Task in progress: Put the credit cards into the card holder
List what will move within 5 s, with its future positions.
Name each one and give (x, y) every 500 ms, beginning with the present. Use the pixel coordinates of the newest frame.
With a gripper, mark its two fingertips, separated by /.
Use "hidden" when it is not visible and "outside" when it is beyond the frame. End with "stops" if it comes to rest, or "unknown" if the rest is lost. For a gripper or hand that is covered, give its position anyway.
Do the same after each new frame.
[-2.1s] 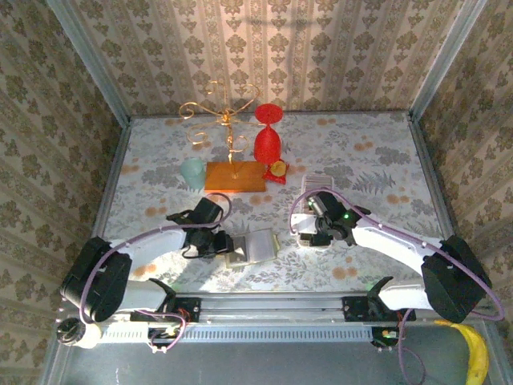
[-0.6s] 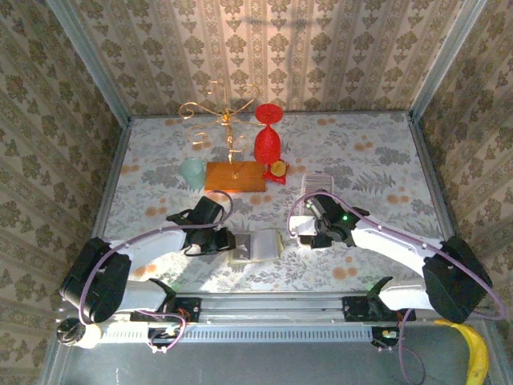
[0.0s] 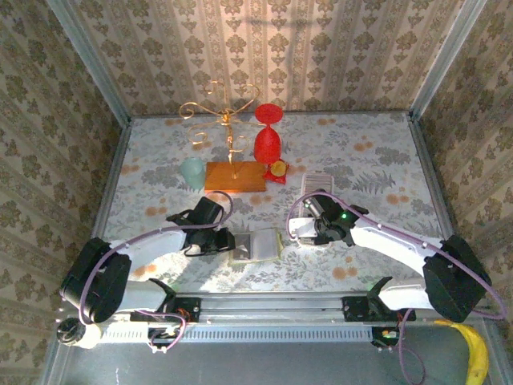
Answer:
black credit card: (314, 239) (314, 239) (316, 239) (322, 235) (284, 232) (267, 239) (261, 236) (255, 233) (256, 239) (255, 244) (249, 243)
robot's right gripper: (314, 230)/(313, 222) (315, 227)/(314, 222) (318, 229)/(318, 228) (309, 223)/(309, 223) (288, 231)/(288, 231) (270, 238)/(270, 238) (263, 234)/(263, 234) (258, 233)/(258, 233) (257, 239)/(257, 239) (256, 244)/(256, 244) (251, 243)/(251, 243)

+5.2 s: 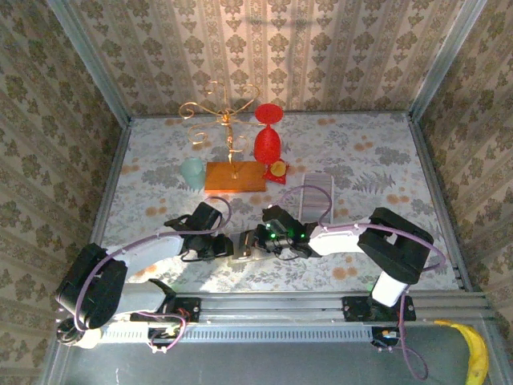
robot's left gripper: (225, 253)/(232, 252) (225, 253)/(232, 252) (225, 253)/(232, 252) (225, 253)/(231, 251) (225, 253)/(231, 251) (224, 252)/(231, 249) (226, 251)/(234, 247) (227, 252)/(239, 247) (228, 251)/(240, 245) (233, 242)/(244, 235) (237, 239)/(241, 237)
robot's right gripper: (248, 243)/(249, 243) (248, 242)/(253, 243) (250, 243)/(250, 243) (248, 244)/(255, 245) (250, 243)/(251, 243) (247, 246)/(249, 246) (252, 242)/(254, 242) (258, 245)/(258, 245) stops

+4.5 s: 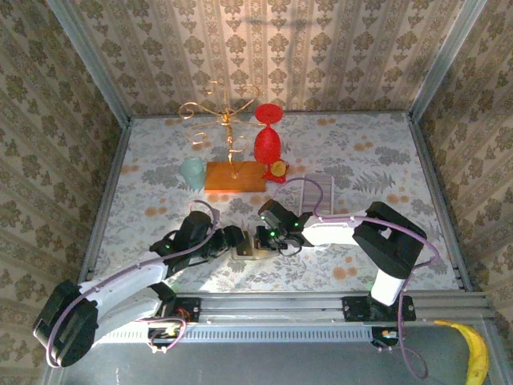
robot's left gripper: (233, 242)/(244, 235) (237, 239)/(241, 237) (229, 242)/(229, 242) (227, 242)/(227, 242) (227, 242)/(227, 242) (226, 243)/(226, 243) (226, 243)/(226, 243) (233, 241)/(240, 239) (249, 241)/(258, 238) (247, 242)/(252, 241) (241, 244)/(243, 244)
robot's right gripper: (257, 245)/(257, 245) (258, 244)/(258, 244) (270, 237)/(280, 237) (268, 240)/(276, 239) (266, 241)/(272, 240) stops

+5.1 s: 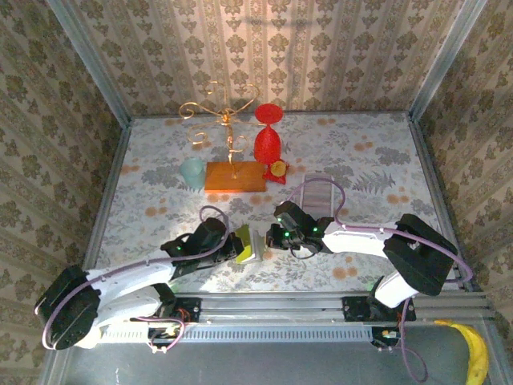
robot's left gripper: (242, 245)/(243, 245) (248, 249)/(248, 249) (248, 249)/(248, 249) (247, 249)/(248, 249) (247, 249)/(247, 249) (247, 249)/(247, 249) (247, 249)/(247, 249) (245, 250)/(246, 250) (205, 243)/(227, 235) (148, 207)/(174, 191) (130, 207)/(156, 195)
robot's right gripper: (269, 240)/(269, 240) (265, 240)/(265, 240) (260, 241)/(260, 241) (259, 242)/(259, 242) (259, 242)/(259, 242) (259, 243)/(259, 243) (257, 243)/(257, 243) (256, 244)/(257, 244) (239, 229)/(252, 228) (318, 184)/(347, 183) (354, 196)/(383, 198)

